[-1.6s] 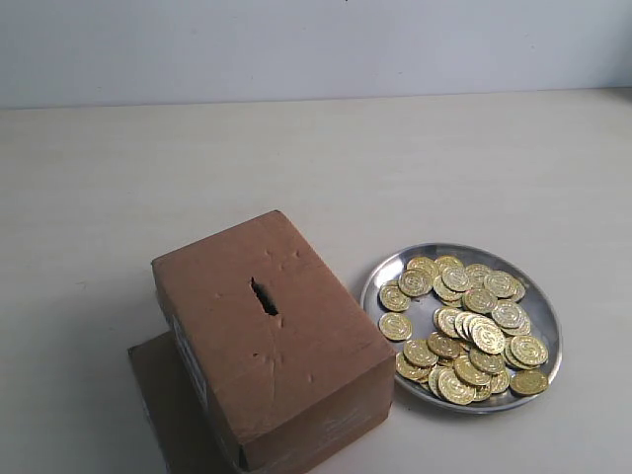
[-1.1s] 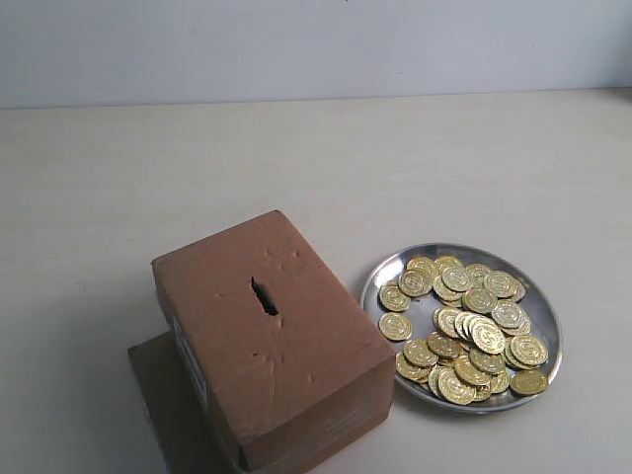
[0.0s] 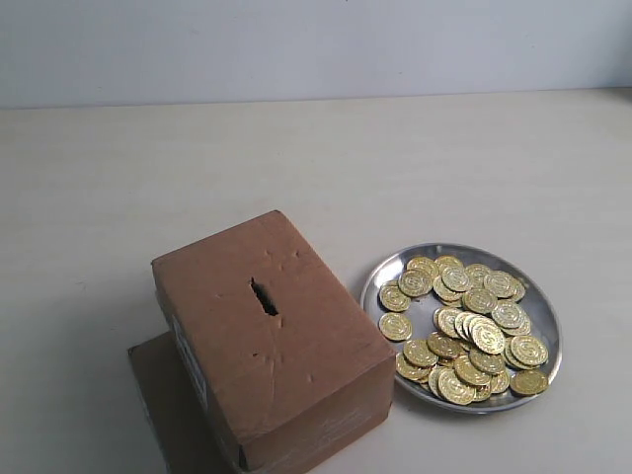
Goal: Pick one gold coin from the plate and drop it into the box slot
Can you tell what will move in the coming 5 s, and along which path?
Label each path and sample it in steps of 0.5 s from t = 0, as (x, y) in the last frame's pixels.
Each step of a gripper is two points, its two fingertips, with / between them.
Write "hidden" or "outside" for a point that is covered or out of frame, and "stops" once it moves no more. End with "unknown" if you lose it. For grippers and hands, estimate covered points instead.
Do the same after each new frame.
robot's left gripper: outside outside (30, 436)/(30, 437) (40, 424)/outside (43, 400)/outside (43, 400)/outside (43, 399)/outside (43, 399)/outside (43, 399)/outside (43, 399)/outside (45, 404)/outside
robot's right gripper: outside (501, 151)/(501, 150) (421, 255)/(440, 241) (379, 278)/(423, 247) (403, 301)/(441, 268) (393, 300)/(430, 271) (390, 300)/(425, 274) (390, 300)/(425, 275) (396, 304)/(425, 282) (398, 302)/(423, 283) (402, 302)/(425, 280)

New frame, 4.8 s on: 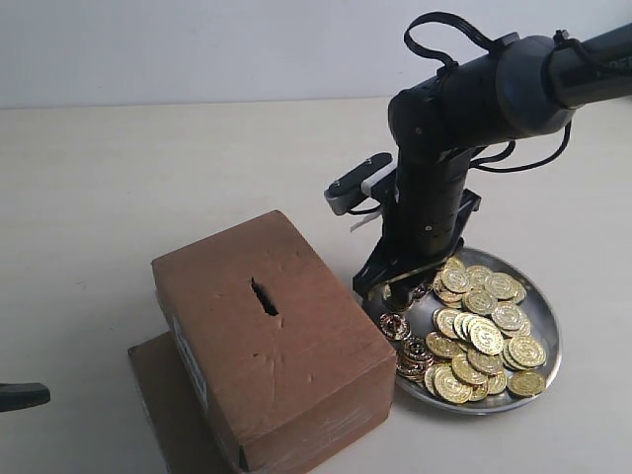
gold coin: (390, 292) (382, 281) (299, 223) (190, 350) (183, 442) (169, 448) hidden hidden (225, 312) (275, 193) (262, 260)
robot's left gripper: (43, 399)/outside (47, 414)/outside (65, 366)/(60, 465) (89, 282)/(91, 393) (152, 413)/outside (179, 405)/outside (201, 431)/outside (199, 456)/(197, 460) (212, 361)/(212, 365) (275, 208)/(277, 210) (256, 266)/(256, 270)
robot's right gripper: (399, 303)/(424, 282) (381, 300)/(401, 277) (305, 246)/(317, 218) (201, 369)/(211, 308) outside/(203, 397) outside/(193, 403) outside/(195, 414) outside/(195, 413) (343, 345)/(355, 247) (483, 128)/(544, 42) (402, 293)/(424, 181)

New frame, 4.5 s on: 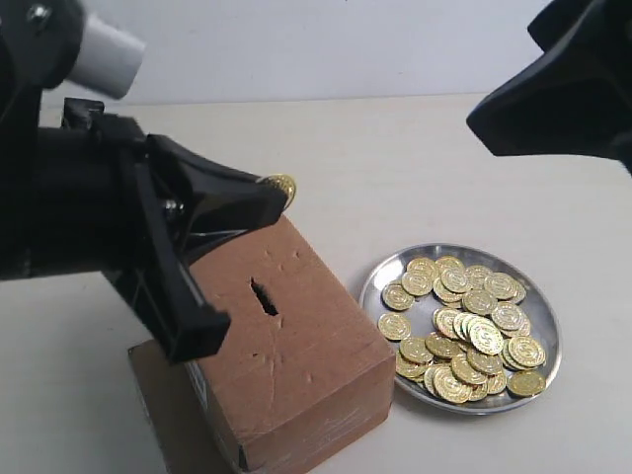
gold coin: (275, 193) (262, 260) (257, 347) (270, 218) (267, 222) (243, 262) hidden hidden hidden hidden hidden
robot's left gripper: (275, 208)/(277, 210) (256, 266)/(256, 270) (251, 335)/(250, 340) (269, 224)/(269, 228) (263, 241)/(264, 243) (248, 256)/(248, 259) (255, 250)/(253, 251) (257, 297)/(255, 298) (272, 288)/(271, 289) (263, 297)/(261, 298) (254, 301)/(252, 303)
robot's right gripper: (483, 128)/(544, 42) (402, 293)/(424, 181) (336, 328)/(350, 220) (294, 315)/(314, 218) (335, 288)/(357, 200) (350, 308)/(369, 218) (361, 312)/(378, 223) (365, 316)/(381, 226) (364, 317)/(381, 227) (360, 321)/(377, 230) (360, 321)/(377, 231)

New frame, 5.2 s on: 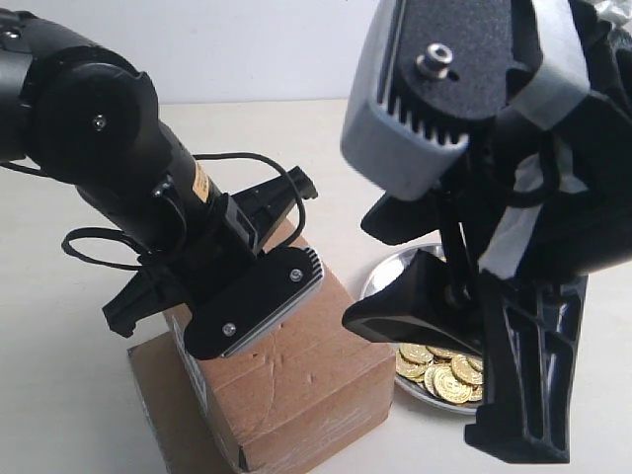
robot's left gripper: (256, 299)/(253, 300) (267, 289)/(244, 307) (157, 62)/(157, 63) outside (15, 348)/(16, 348) (21, 348)/(22, 348) outside outside outside stops
robot's right gripper: (360, 321)/(377, 231) (359, 322)/(376, 232) outside outside outside outside outside outside outside outside outside

